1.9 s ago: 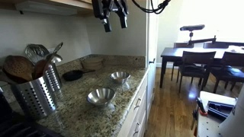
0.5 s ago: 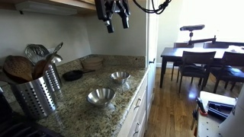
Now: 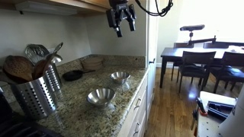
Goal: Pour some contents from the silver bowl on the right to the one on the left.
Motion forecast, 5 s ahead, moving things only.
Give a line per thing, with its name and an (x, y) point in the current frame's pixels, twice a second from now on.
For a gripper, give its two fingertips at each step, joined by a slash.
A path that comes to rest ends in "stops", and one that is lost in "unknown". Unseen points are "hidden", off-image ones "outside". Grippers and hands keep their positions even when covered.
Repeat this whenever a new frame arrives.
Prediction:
gripper: (132, 31)/(120, 36) (137, 36)/(127, 43) (144, 43)/(133, 50) (146, 44)/(135, 50) (146, 52)/(136, 58) (145, 60)/(135, 66) (143, 64)/(133, 69) (141, 65)/(131, 70) (138, 67)/(128, 71) (136, 68)/(127, 72) (132, 68)/(124, 72)

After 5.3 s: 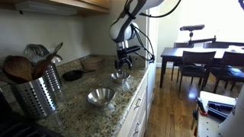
silver bowl: (120, 78) (120, 78) (120, 77) (119, 75) (119, 75) (118, 75) (118, 75) (116, 75) (115, 72) stops
small brown nuts: (120, 80) (120, 80) (120, 79) (119, 78) (119, 77) (119, 77) (118, 78) (116, 78) (115, 76) stops
gripper: (130, 69)/(122, 73) (129, 72)/(122, 76) (128, 74)/(124, 76) (125, 73)/(124, 73) (125, 72)/(125, 72) (125, 71)/(124, 71) (124, 70)/(123, 71) (121, 71)/(121, 71) (120, 68)/(120, 69) (120, 65)/(120, 65) (119, 65)/(119, 66)

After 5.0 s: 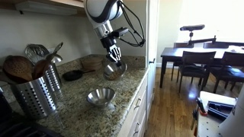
silver bowl: (115, 71) (115, 71) (116, 71) (116, 69) (115, 69) (115, 72) (113, 74) (112, 74) (110, 75) (108, 75) (107, 75)
small brown nuts: (115, 75) (115, 76) (116, 76) (116, 74) (116, 74) (116, 77) (115, 78) (114, 79) (111, 79) (109, 80) (108, 80)
gripper: (119, 65)/(119, 66) (119, 65)/(119, 66) (119, 65)/(119, 65) (118, 62)/(118, 63) (117, 62)/(117, 63) (116, 64)/(116, 65) (116, 67)/(116, 68) (113, 66)/(113, 67) (110, 67)/(110, 67) (107, 67)/(107, 68) (106, 66)/(106, 67)

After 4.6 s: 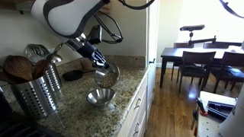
silver bowl: (107, 75) (107, 75) (106, 74) (105, 74) (104, 74) (104, 73) (104, 73) (103, 73) (102, 73) (101, 74) (101, 77)
small brown nuts: (109, 80) (108, 80) (107, 79) (106, 79) (105, 79) (105, 79) (105, 79) (104, 79) (104, 79) (103, 80) (103, 83)
gripper: (107, 67)/(107, 68) (106, 66)/(106, 67) (105, 65)/(105, 66) (104, 65)/(104, 66) (102, 65)/(102, 66) (102, 64)/(102, 65) (102, 64)/(102, 65) (99, 62)/(100, 63) (99, 62)/(99, 63) (99, 65)/(99, 66) (97, 72)/(97, 73)

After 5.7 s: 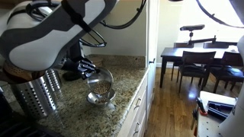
silver bowl: (100, 81) (100, 81) (101, 80) (102, 79) (102, 78) (102, 77) (101, 75) (100, 74) (100, 74) (102, 71) (104, 67)
small brown nuts: (102, 88) (102, 89) (102, 94) (101, 98) (101, 99) stops
gripper: (98, 71)/(98, 72) (98, 69)/(99, 70) (99, 69)/(99, 70) (99, 66)/(99, 68) (99, 66)/(100, 67) (100, 66)/(100, 67) (98, 64)/(98, 65) (98, 62)/(98, 63) (97, 62)/(98, 63) (98, 63)/(98, 64) (104, 59)/(104, 60)

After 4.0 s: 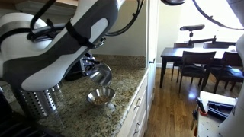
silver bowl: (100, 74) (102, 71) (104, 67) (106, 65) (107, 63) (110, 61) (116, 62) (126, 61) (130, 64) (133, 68) (136, 71)
gripper: (97, 62)/(98, 63) (98, 63)/(98, 64) (104, 59)/(104, 60) (107, 53)/(106, 54) (109, 53)/(108, 54) (112, 50)/(111, 51) (118, 50)/(118, 52) (130, 49)/(129, 50) (137, 53)/(137, 54) (139, 59)/(138, 60) (142, 63)/(141, 64)

